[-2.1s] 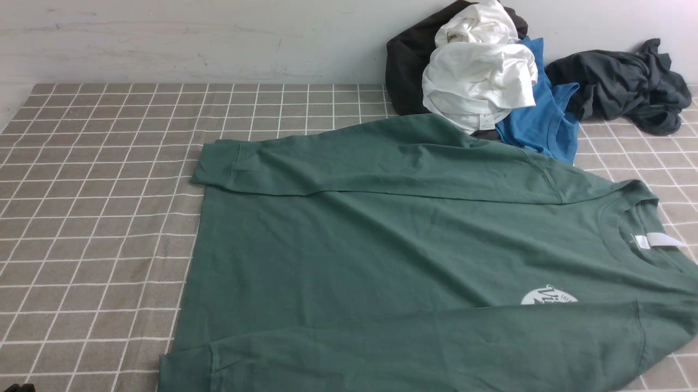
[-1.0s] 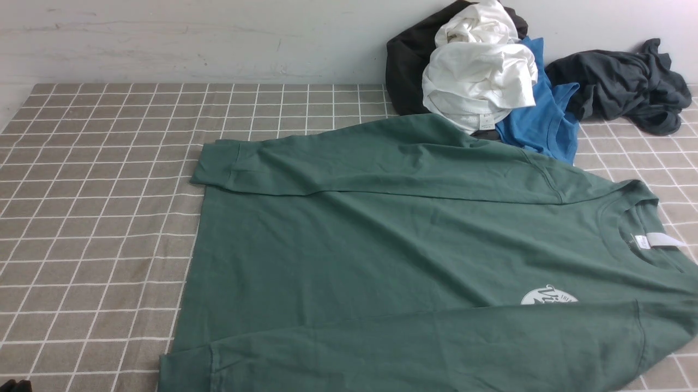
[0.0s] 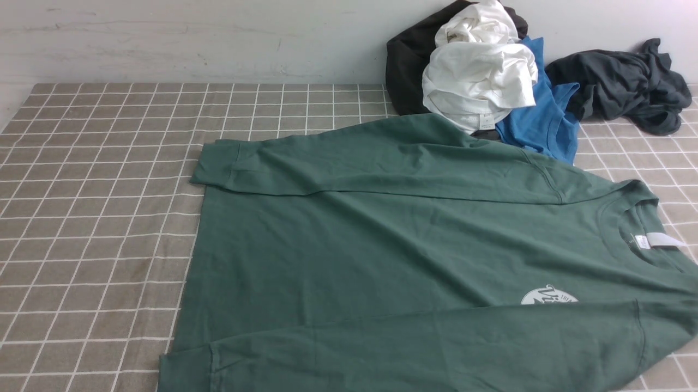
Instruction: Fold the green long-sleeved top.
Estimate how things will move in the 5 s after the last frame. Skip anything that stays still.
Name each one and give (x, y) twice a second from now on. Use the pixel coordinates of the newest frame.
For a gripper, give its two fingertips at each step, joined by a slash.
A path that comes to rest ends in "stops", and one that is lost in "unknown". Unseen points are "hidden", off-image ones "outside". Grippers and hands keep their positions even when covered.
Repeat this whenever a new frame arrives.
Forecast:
green long-sleeved top: (420, 267) (420, 267) (420, 267) (420, 267) (414, 264) (412, 264) (412, 264) (410, 264) (406, 272) stops
robot's left gripper: outside (87, 314)/(102, 314) (151, 371)/(182, 372) (177, 339)/(179, 339) (199, 187)/(201, 187) (186, 150)/(213, 151) (204, 170)/(211, 170) (174, 116)/(175, 116) (142, 263)/(157, 265) (172, 356)/(190, 388) outside
robot's right gripper: outside outside (592, 295)/(593, 295) (589, 287)/(590, 287) (589, 283)/(589, 283) (588, 281)/(589, 281) (587, 274)/(587, 274) (588, 275)/(588, 275) (587, 278)/(588, 278) (586, 289)/(586, 289) (575, 295)/(576, 295)

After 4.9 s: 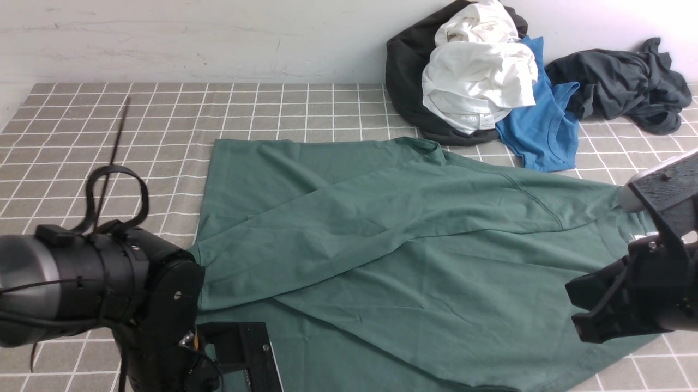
green long-sleeved top: (406, 272) (406, 272) (406, 272) (406, 272) (404, 273) (401, 273) (400, 273) (390, 260) (385, 235) (380, 208) (392, 210)
robot's left gripper: outside outside outside outside outside outside outside (167, 388)/(168, 389) (125, 244)/(128, 245) (191, 119)/(192, 120) (170, 103)/(199, 115)
robot's right gripper: (575, 292)/(575, 292) (577, 307)/(577, 307) (573, 312)/(574, 310) (561, 270)/(565, 266) (559, 270)/(563, 266) (606, 326)/(607, 315) (652, 357)/(647, 322) (637, 325)/(638, 324) (629, 250)/(630, 249) (568, 178)/(569, 178) (534, 151)/(551, 143)

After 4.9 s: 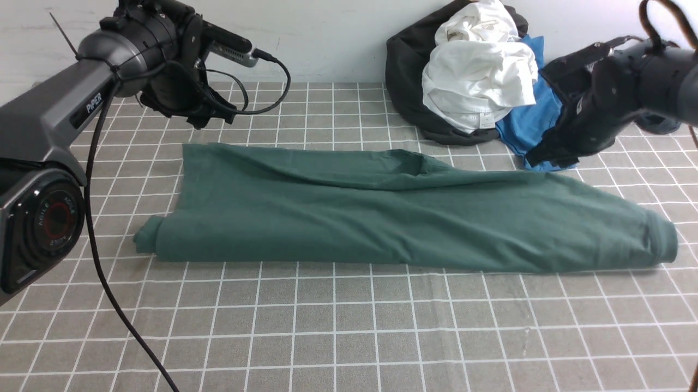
green long-sleeved top: (393, 210) (391, 210) (390, 209) (390, 209) (390, 209) (422, 204) (387, 203) (349, 207) (339, 213) stops
robot's left gripper: (179, 112)/(203, 122) (223, 109)/(234, 113) (233, 101)/(233, 101) (180, 168)/(180, 168) (132, 288)/(132, 288) (61, 276)/(61, 276) outside (2, 243)/(3, 243) (21, 253)/(21, 253) outside outside
robot's right gripper: (551, 163)/(568, 154) (428, 189)/(428, 189) (464, 90)/(465, 90) (655, 231)/(658, 231) (629, 241)/(669, 246) (668, 212)/(670, 212) (482, 91)/(484, 91) (257, 170)/(265, 169) (267, 178)/(279, 174) (229, 123)/(229, 123) (491, 112)/(491, 112)

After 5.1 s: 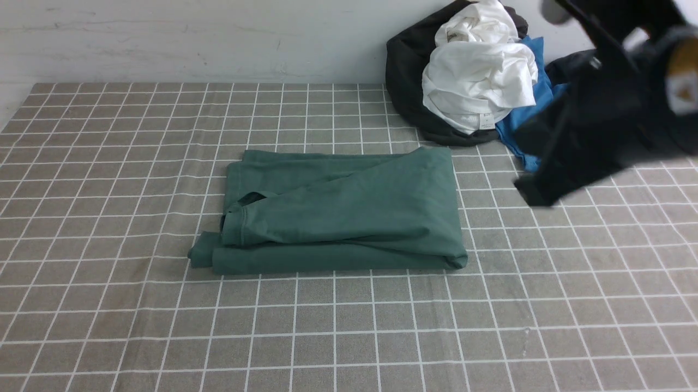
robot's left gripper: outside outside outside outside outside outside (20, 382)/(20, 382) outside stops
robot's right gripper: (527, 136)/(527, 136) (615, 328)/(615, 328) (624, 384)/(624, 384) outside outside stops

